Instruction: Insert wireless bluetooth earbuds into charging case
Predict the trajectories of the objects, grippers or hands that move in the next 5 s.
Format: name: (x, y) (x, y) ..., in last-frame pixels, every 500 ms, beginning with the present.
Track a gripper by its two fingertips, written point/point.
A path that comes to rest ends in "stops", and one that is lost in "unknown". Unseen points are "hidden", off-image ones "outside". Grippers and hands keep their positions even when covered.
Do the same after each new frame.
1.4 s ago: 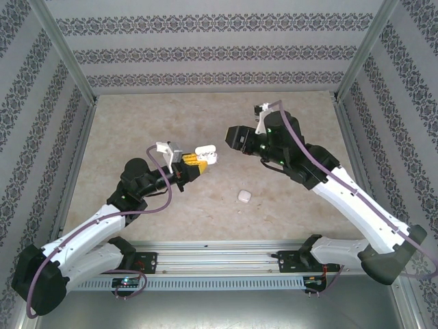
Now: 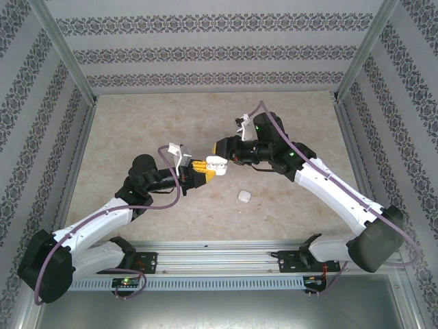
white earbud charging case: (216, 165) (213, 164) (209, 162) (204, 158) (196, 151) stops
robot's left gripper: (214, 169)/(214, 171) (213, 168)/(214, 171) (211, 166)/(212, 168) (202, 160)/(203, 161) (193, 152)/(195, 152) (196, 154)/(198, 153) (194, 153)/(197, 152) (189, 150)/(196, 149) (177, 167)/(186, 166) (170, 179)/(179, 178) (170, 179)/(179, 178)
robot's right gripper: (211, 150)/(217, 152) (212, 153)/(217, 155) (217, 155)/(222, 156) (223, 155)/(229, 156) (226, 156)/(233, 158) (226, 155)/(233, 158) (223, 158)/(230, 161) (233, 169)/(243, 171) (232, 187)/(244, 181) (236, 195)/(248, 185) (236, 201)/(248, 191)

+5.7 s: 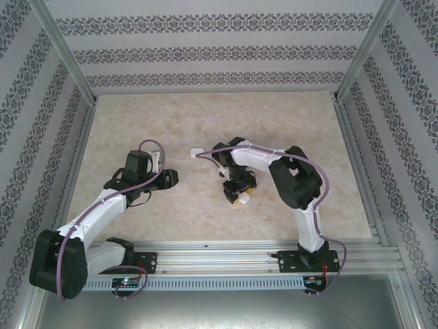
white earbud charging case: (244, 197) (243, 198) (240, 202) (232, 191) (225, 180) (217, 169) (220, 169) hidden (212, 152) (211, 150) (210, 147)
robot's left gripper: (170, 177)/(178, 176) (170, 177)/(178, 177) (171, 177)/(179, 176) (185, 173)/(191, 175) (213, 180)/(220, 186) (216, 168)/(221, 172) (222, 169)/(224, 171) (220, 163)/(221, 165) (214, 158)/(216, 159) (215, 154)/(216, 155) (213, 149)/(213, 150)
robot's right gripper: (235, 201)/(246, 193) (235, 201)/(245, 194) (231, 202)/(242, 199) (223, 177)/(234, 178) (213, 165)/(224, 167) (210, 162)/(220, 165) (213, 162)/(223, 166) (211, 157)/(222, 161) (225, 144)/(232, 146) (219, 143)/(225, 144) (213, 143)/(217, 144)

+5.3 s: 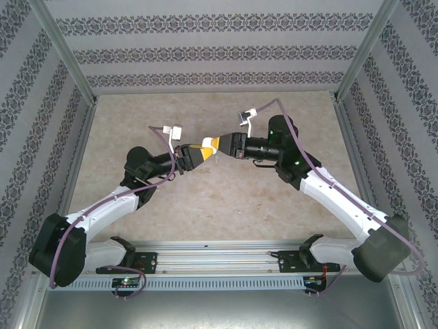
white earbud charging case: (209, 145) (209, 146) (209, 147) (207, 149) (205, 151) (202, 158) (192, 159) (167, 160) (148, 156) hidden hidden
robot's left gripper: (212, 149)/(213, 150) (211, 150)/(211, 153) (202, 151)/(203, 154) (204, 154)/(204, 155) (203, 155)/(203, 156) (199, 164)/(199, 165) (193, 166)/(194, 167) (166, 163)/(166, 163) (148, 163)/(149, 162) (145, 157)/(145, 157) (142, 157)/(142, 157)
robot's right gripper: (211, 143)/(214, 143) (212, 144)/(213, 144) (212, 146)/(214, 146) (208, 148)/(209, 148) (206, 149)/(210, 148) (206, 148)/(211, 148) (206, 147)/(213, 149) (188, 157)/(197, 158) (165, 185)/(171, 186) (147, 184)/(155, 184) (148, 184)/(157, 181)

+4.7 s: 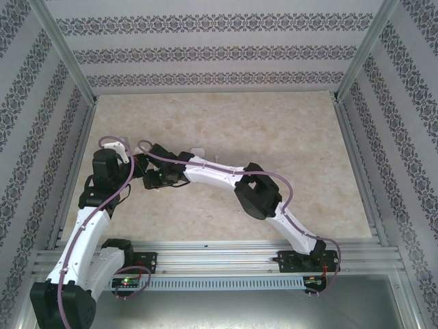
white earbud charging case: hidden hidden hidden (144, 155) (163, 154) (166, 155) (170, 157) (171, 158) (170, 161) stops
white wireless earbud: (157, 189) hidden hidden hidden hidden hidden hidden hidden hidden (214, 199) (213, 199)
robot's left gripper: (144, 156)/(145, 156) (141, 158)/(141, 158) (140, 162)/(141, 161) (146, 158)/(147, 158) (164, 158)/(165, 158) (168, 161)/(169, 161) (170, 160)/(171, 160) (170, 164)/(171, 165) (170, 165)/(171, 165) stops
robot's right gripper: (146, 183)/(155, 182) (148, 185)/(158, 181) (153, 188)/(158, 185) (164, 191)/(167, 190) (207, 196)/(210, 195) (209, 191)/(217, 185) (199, 200)/(209, 199) (200, 204)/(210, 208) (204, 192)/(214, 195) (205, 187)/(216, 188) (205, 196)/(216, 198)

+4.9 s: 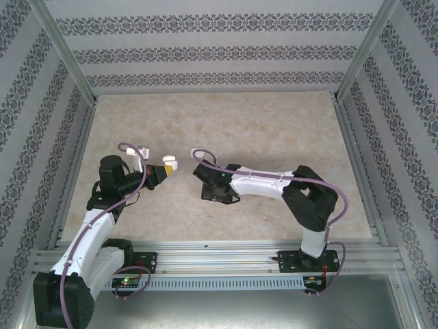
white earbud charging case: (170, 163) (170, 165) (169, 165) (169, 166) (171, 169) (173, 171) (173, 173) (173, 174) (172, 174) (173, 175) (180, 177)
robot's left gripper: (170, 167)/(170, 168) (169, 169)/(170, 169) (169, 170)/(170, 170) (169, 171)/(169, 171) (169, 171)/(169, 171) (172, 176)/(172, 176) (172, 177)/(173, 177) (172, 178)/(173, 178) (172, 179)/(173, 179) (172, 179)/(173, 179) (177, 181)/(178, 181)
robot's right gripper: (206, 194)/(218, 196) (195, 191)/(206, 192) (197, 192)/(207, 191) (201, 197)/(209, 195) (204, 198)/(207, 197) (209, 193)/(212, 192) (215, 202)/(224, 198) (211, 201)/(220, 198) (206, 198)/(215, 195) (210, 201)/(219, 199) (213, 198)/(216, 198)

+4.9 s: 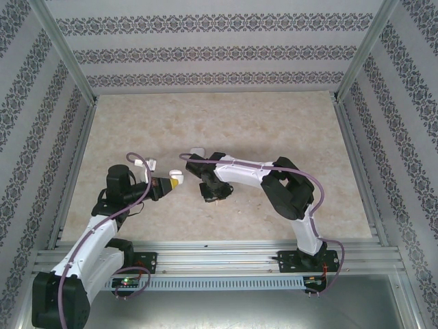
white earbud charging case: (176, 177) (195, 179) (205, 172) (207, 171) (207, 171) hidden hidden hidden hidden (205, 170) (207, 171)
white wireless earbud: (216, 202) hidden hidden hidden hidden hidden hidden hidden hidden hidden (207, 170)
robot's left gripper: (176, 181)/(176, 181) (194, 184)/(194, 184) (207, 177)/(207, 177) stops
robot's right gripper: (213, 199)/(216, 198) (220, 174)/(222, 173) (211, 164)/(213, 164) (206, 162)/(208, 162) (205, 164)/(207, 164) (205, 168)/(207, 168) (205, 171)/(208, 170) (203, 171)/(209, 170) (201, 168)/(212, 167) (205, 164)/(214, 164) (210, 168)/(215, 168)

